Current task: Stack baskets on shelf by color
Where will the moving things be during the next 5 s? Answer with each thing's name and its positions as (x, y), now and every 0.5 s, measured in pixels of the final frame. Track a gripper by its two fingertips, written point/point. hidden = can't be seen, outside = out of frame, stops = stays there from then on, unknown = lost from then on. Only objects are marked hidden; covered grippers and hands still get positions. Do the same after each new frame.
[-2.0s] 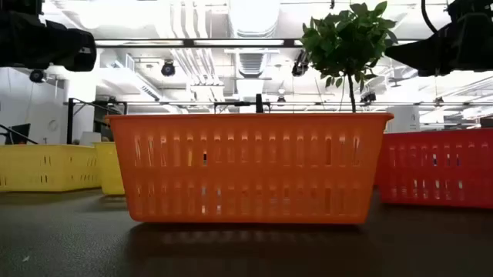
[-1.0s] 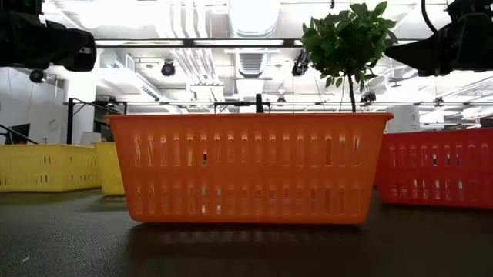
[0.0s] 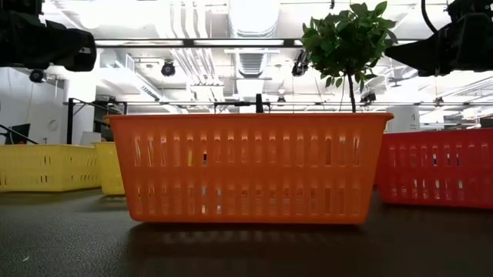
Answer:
left gripper: (86, 52)/(80, 54) (86, 52)/(80, 54) (88, 35)/(82, 34) (80, 0)/(75, 0) (80, 0)/(75, 0) (81, 1)/(76, 0) (82, 2)/(78, 0) (87, 5)/(82, 2) outside outside outside
right gripper: (384, 52)/(386, 50) (384, 52)/(386, 50) (384, 52)/(386, 49) (384, 52)/(386, 49) (386, 39)/(388, 36) (374, 14)/(378, 12) (340, 2)/(345, 2) (295, 17)/(299, 14) (320, 84)/(333, 86) (329, 114)/(347, 116) (330, 131)/(350, 131)

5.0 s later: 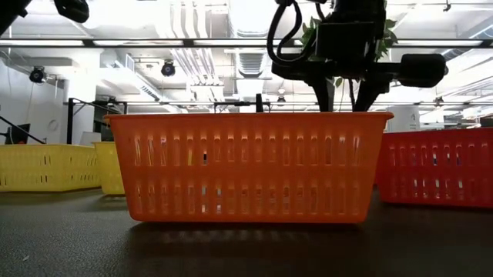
orange plastic basket: hidden hidden hidden (271, 117) (243, 54) (181, 86) (210, 120) hidden hidden hidden hidden
left gripper: outside outside outside outside outside outside outside outside outside (118, 1)/(114, 1) (177, 15)/(175, 13)
right gripper: (330, 132)/(350, 132) (333, 145)/(354, 145) (338, 150)/(348, 150) (319, 115)/(325, 113) (267, 42)/(271, 39) (193, 73)/(197, 70) (215, 112)/(218, 110) (218, 139)/(222, 137) (221, 118)/(226, 115) (258, 74)/(261, 70) (284, 43)/(288, 40)

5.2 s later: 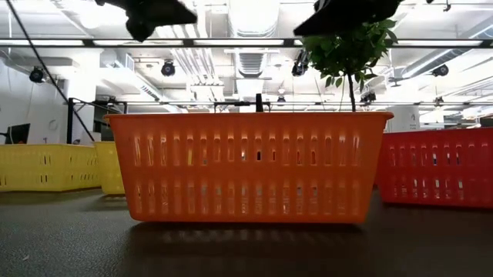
left gripper: (197, 20)/(195, 17) (223, 86)/(220, 85) (229, 114)/(225, 112) (235, 142)/(230, 140) (229, 140)/(224, 139) (224, 139)/(219, 138) (205, 128)/(201, 126) (182, 124)/(179, 121) (184, 140)/(179, 138) (187, 140)/(182, 138) (185, 117)/(180, 115)
right gripper: (293, 32)/(297, 30) (323, 18)/(326, 15) (330, 23)/(332, 21) (337, 29)/(339, 27) stops

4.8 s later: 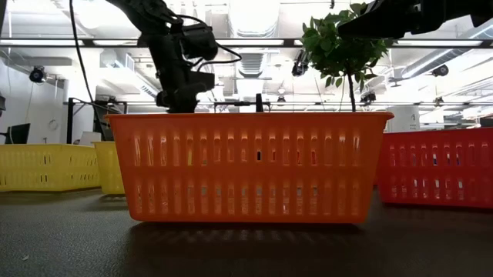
yellow plastic basket: (144, 168) (144, 168) (144, 168) (144, 168) (144, 168) (144, 168) (149, 153) (156, 108) (164, 81) (168, 92) (169, 122)
left gripper: (186, 140)/(181, 138) (183, 82)/(180, 80) (156, 85)/(159, 81) (134, 94)/(144, 90) (133, 131)/(153, 126) (138, 155)/(151, 151) (150, 140)/(155, 137) (154, 92)/(158, 89) (156, 68)/(161, 66) (163, 84)/(167, 82) (167, 120)/(170, 117)

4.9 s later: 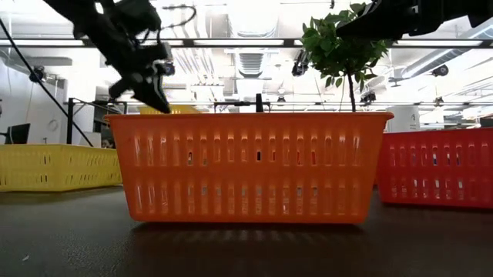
left gripper: (167, 115)/(170, 112) (167, 139)/(170, 137) (167, 141)/(171, 138) (166, 141)/(171, 138) (157, 141)/(172, 137) (172, 112)/(176, 109) (183, 68)/(186, 63) (141, 68)/(149, 68) (100, 69)/(112, 72) (49, 86)/(66, 90) (12, 125)/(48, 128)

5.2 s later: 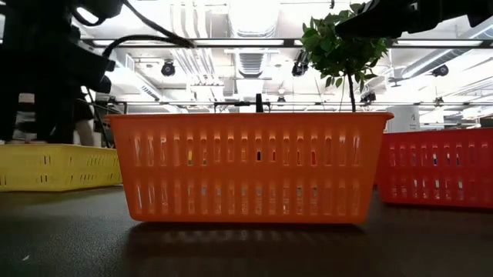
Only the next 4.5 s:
yellow plastic basket: (57, 167) (57, 167) (74, 150) (112, 108) (185, 44) (184, 78) (182, 100) (180, 117) hidden hidden
left gripper: (3, 143)/(51, 146) (12, 159)/(33, 156) (39, 145)/(45, 141) (87, 93)/(92, 89) (164, 36)/(168, 33) (177, 75)/(180, 72) (175, 96)/(178, 93) (173, 113)/(176, 110) (173, 117)/(177, 114) (173, 121)/(179, 118)

